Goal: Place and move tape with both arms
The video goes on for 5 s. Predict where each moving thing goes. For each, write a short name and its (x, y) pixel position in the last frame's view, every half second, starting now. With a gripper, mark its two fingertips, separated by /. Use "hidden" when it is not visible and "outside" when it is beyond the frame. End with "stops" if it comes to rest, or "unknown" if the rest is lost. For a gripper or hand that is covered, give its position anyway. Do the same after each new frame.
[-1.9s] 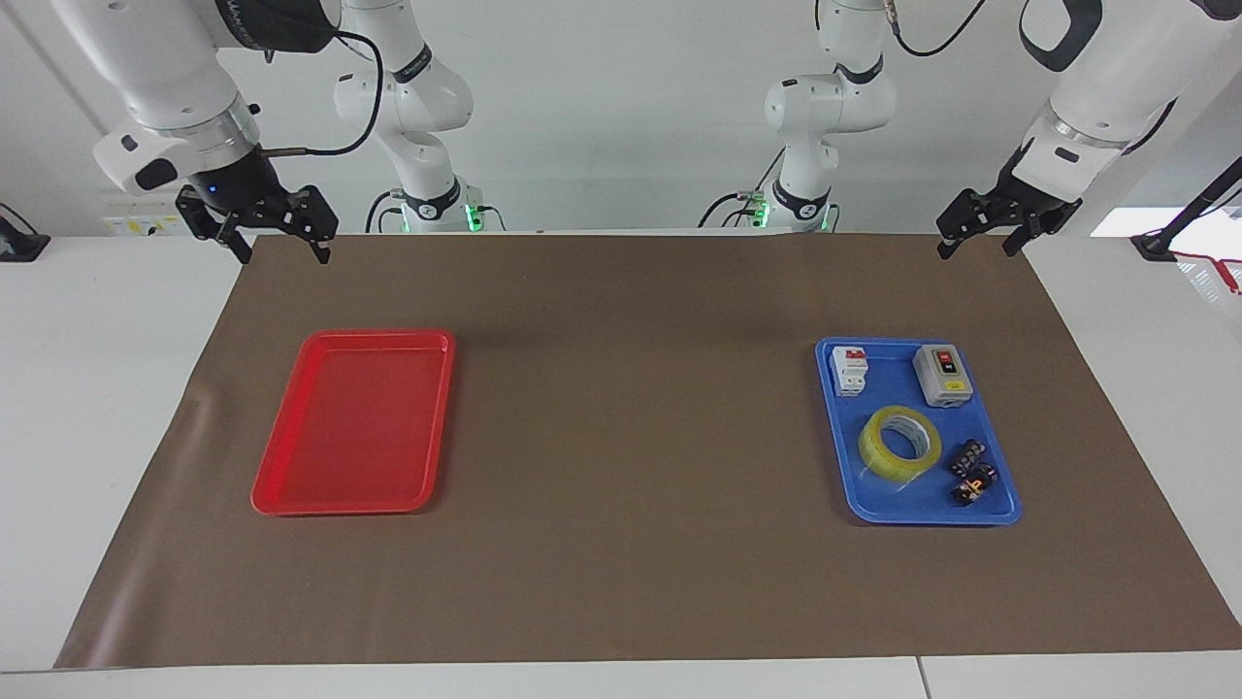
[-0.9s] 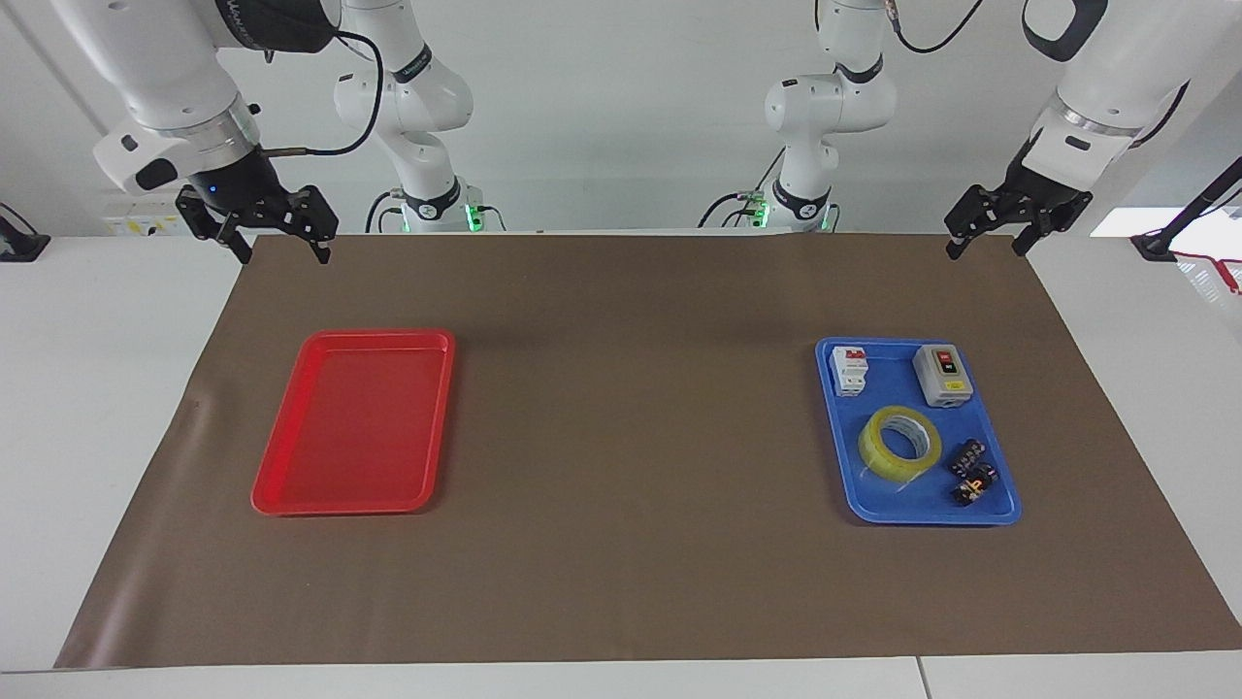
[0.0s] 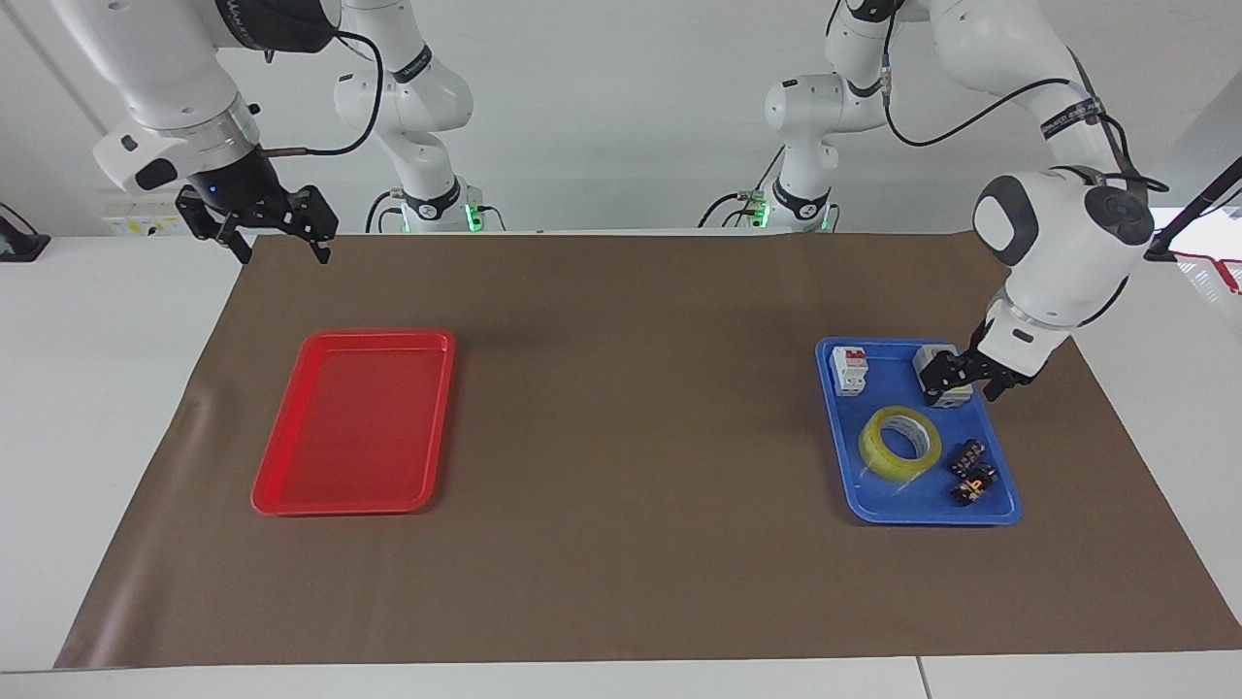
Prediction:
yellow tape roll: (898, 443) (898, 443) (898, 443) (901, 434) (878, 404) (778, 381) (696, 387) (654, 403) (635, 411) stops
robot's left gripper: (933, 399)/(989, 395) (912, 422)/(964, 418) (905, 432)/(950, 428) (923, 439)/(934, 438) (924, 396)/(936, 394) (807, 378)/(819, 375) (696, 374)/(708, 372) (673, 398)/(684, 395) (654, 407)/(667, 403) (672, 408)/(721, 391) (805, 368)/(859, 352)

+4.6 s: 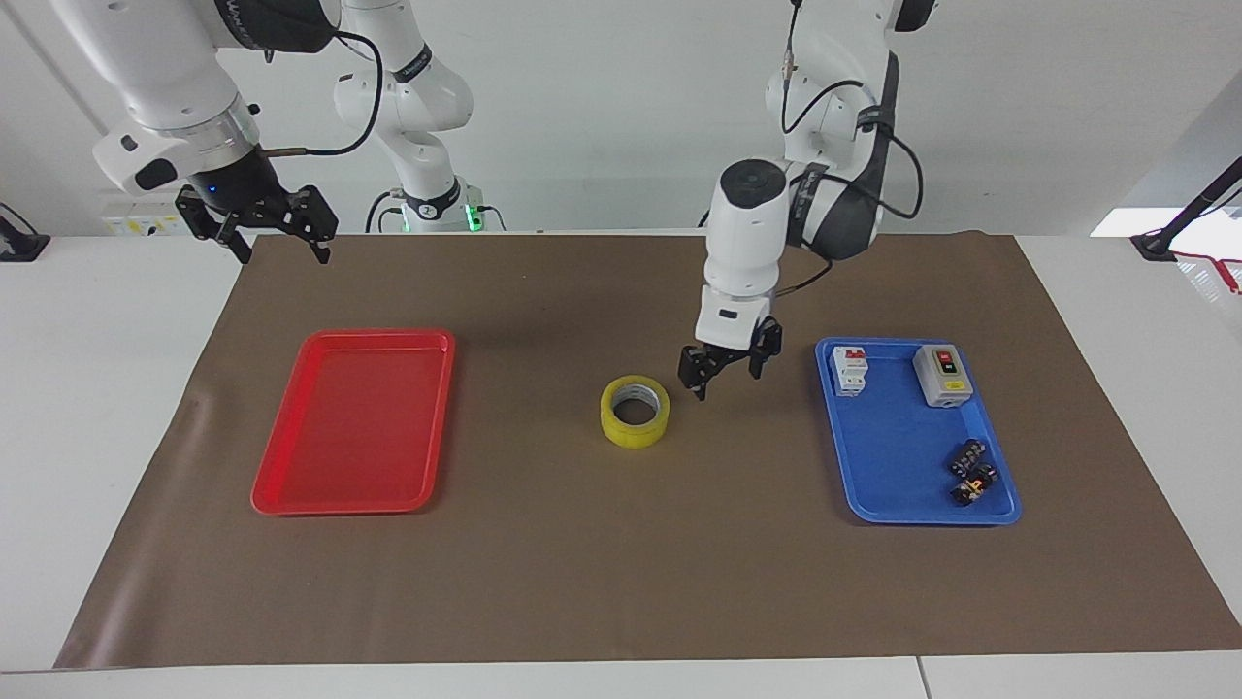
yellow tape roll: (635, 412) (635, 412) (635, 412) (635, 412) (635, 412) (635, 412) (636, 413) (630, 414) (552, 420) (404, 417) (353, 413)
robot's left gripper: (703, 395)/(754, 376) (837, 360)/(891, 346) (929, 331)/(985, 320) (973, 313)/(1030, 301) (977, 300)/(1033, 290) (955, 299)/(1013, 292) (946, 293)/(1005, 287) (946, 286)/(1006, 282) (963, 264)/(1026, 262) stops
robot's right gripper: (249, 258)/(322, 258) (297, 274)/(370, 269) (456, 342)/(520, 330) (558, 388)/(614, 375) (580, 424)/(632, 411) (579, 431)/(628, 419) (597, 428)/(615, 423) (602, 426)/(614, 423) (533, 433)/(546, 430) (350, 434)/(364, 429) (301, 435)/(315, 430)

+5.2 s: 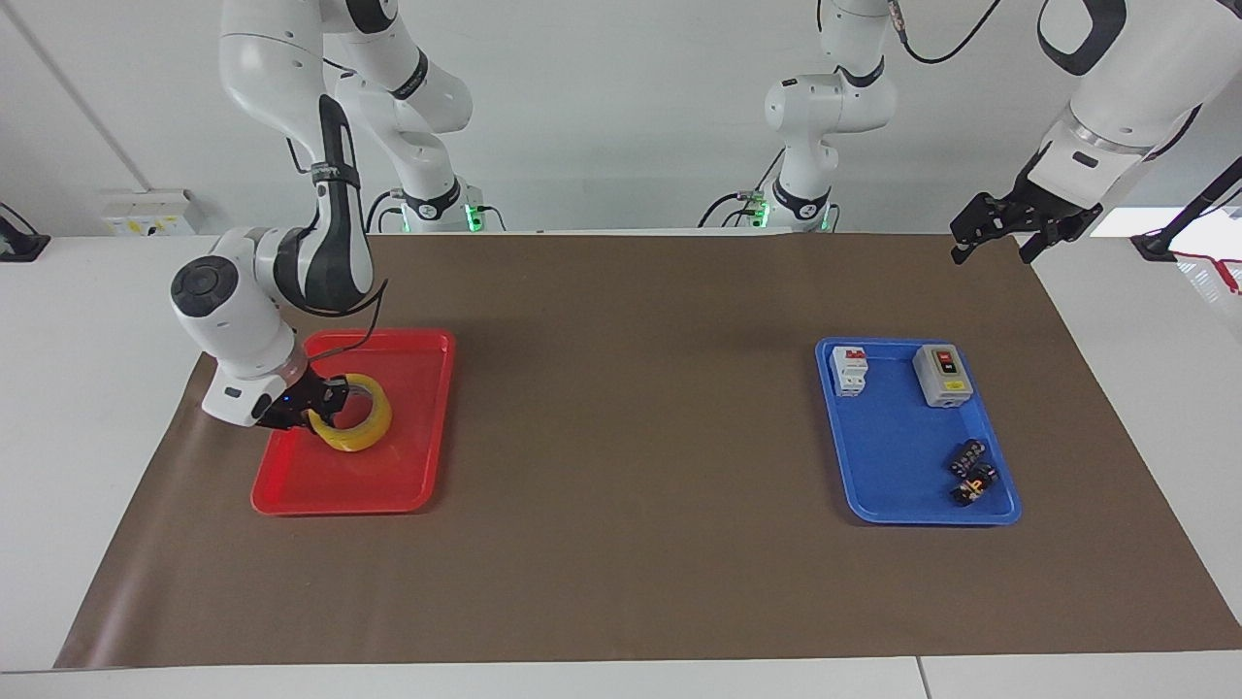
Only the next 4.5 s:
robot's right gripper: (316, 430)/(329, 425) (328, 424)/(341, 420) (302, 430)/(352, 419) (261, 363)/(330, 363) (230, 262)/(301, 270) (239, 254)/(308, 265) (247, 254)/(316, 264) (249, 254)/(319, 263) (257, 249)/(328, 255) (257, 249)/(329, 255)

